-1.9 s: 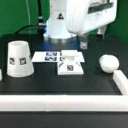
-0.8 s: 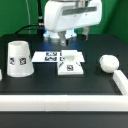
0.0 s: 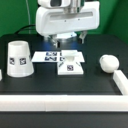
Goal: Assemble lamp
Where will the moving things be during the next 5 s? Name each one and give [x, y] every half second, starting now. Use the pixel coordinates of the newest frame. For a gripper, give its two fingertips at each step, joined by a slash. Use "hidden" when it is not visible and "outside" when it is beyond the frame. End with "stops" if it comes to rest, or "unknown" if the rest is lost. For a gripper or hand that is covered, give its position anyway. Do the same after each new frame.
white lamp base: [70, 64] [70, 64] [70, 64] [70, 64] [70, 64] [70, 64] [70, 65] [74, 68] [86, 75] [97, 81] [107, 87]
gripper: [59, 48]/[78, 44] [57, 49]/[77, 46] [57, 53]/[78, 51] [61, 54]/[81, 52] [60, 56]/[80, 53] [61, 57]/[78, 55] [62, 57]/[77, 55] [64, 63]/[81, 60] [77, 72]/[95, 70] [93, 77]/[113, 75] [98, 79]/[119, 77]

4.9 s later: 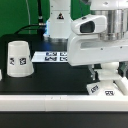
white lamp bulb: [109, 64] [109, 64] [109, 64] [109, 64] [109, 64] [109, 64] [109, 64] [109, 64] [109, 64] [109, 63] [108, 58]
gripper: [98, 79]/[119, 77] [95, 79]/[121, 77] [87, 60]/[112, 58] [101, 56]/[125, 54] [99, 58]/[122, 56] [103, 57]/[126, 56] [102, 58]/[125, 56] [99, 63]/[121, 62] [99, 66]/[120, 65] [98, 68]/[117, 68] [99, 68]/[116, 68]

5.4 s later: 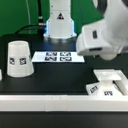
white lamp bulb: [108, 51] [110, 47] [111, 43] [113, 39] [110, 38] [107, 38] [108, 39] [110, 43] [111, 48] [110, 52] [110, 54]
gripper: [99, 56]/[117, 54] [100, 53]/[119, 51] [101, 47]/[122, 43] [103, 42]/[126, 39] [99, 39]/[122, 36] [97, 37]/[121, 35] [96, 36]/[120, 34] [99, 41]/[124, 39] [101, 46]/[125, 43] [100, 50]/[123, 47] [102, 52]/[124, 50]

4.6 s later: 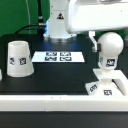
white lamp bulb: [109, 53] [111, 55] [111, 55] [111, 55] [111, 55] [111, 55] [111, 55] [111, 55] [111, 55] [111, 55] [112, 55]
gripper: [100, 51]/[123, 48] [102, 52]/[124, 50] [99, 52]/[127, 50] [102, 41]/outside [101, 43]/outside [99, 46]/[126, 41] [98, 53]/[125, 48] [100, 54]/[123, 49] [100, 54]/[123, 50] [99, 51]/[124, 53] [104, 49]/[123, 55]

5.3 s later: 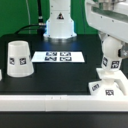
white lamp bulb: [113, 56] [111, 55] [111, 55] [111, 55] [111, 55] [111, 55] [111, 55] [111, 56] [111, 56] [110, 56] [109, 56]
gripper: [107, 48]/[122, 56] [106, 48]/[123, 56] [102, 48]/outside [96, 51]/[126, 51] [98, 54]/[123, 49] [104, 55]/[123, 47] [108, 56]/[116, 46] [108, 55]/[114, 47] [105, 54]/[116, 47] [100, 52]/[121, 49] [96, 50]/[121, 51]

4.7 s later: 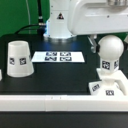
white lamp bulb: [110, 56] [109, 56] [110, 56] [111, 56] [112, 57] [112, 57] stops
gripper: [98, 51]/[121, 50] [96, 50]/[121, 51] [100, 48]/[122, 53] [107, 47]/[122, 54] [104, 47]/outside [102, 50]/outside [100, 52]/outside [101, 56]/[122, 49] [105, 56]/[118, 48] [107, 56]/[116, 49] [105, 55]/[118, 49]

